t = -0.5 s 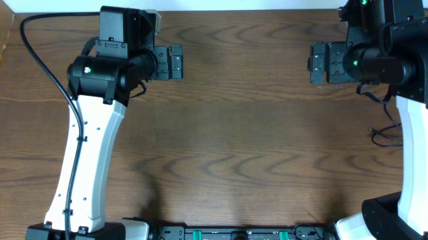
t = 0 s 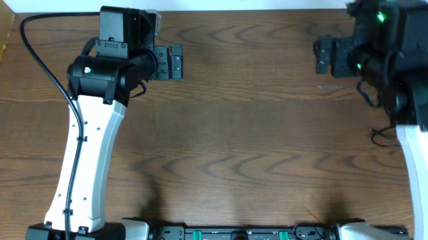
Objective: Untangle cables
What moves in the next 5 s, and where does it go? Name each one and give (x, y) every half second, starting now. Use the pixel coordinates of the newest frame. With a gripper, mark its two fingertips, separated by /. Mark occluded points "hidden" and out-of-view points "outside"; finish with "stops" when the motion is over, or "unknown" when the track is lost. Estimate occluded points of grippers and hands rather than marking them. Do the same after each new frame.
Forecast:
robot's left gripper: (143, 59)/(181, 58) (143, 59)/(181, 59) (143, 59)/(181, 58) (143, 59)/(181, 58) (143, 59)/(181, 58) (138, 51)/(177, 51) (123, 107)/(160, 107) (125, 136)/(159, 134) (119, 138)/(152, 134) stops
robot's right gripper: (316, 46)/(360, 41) (326, 93)/(369, 86) (318, 130)/(359, 123) (311, 138)/(349, 130) stops

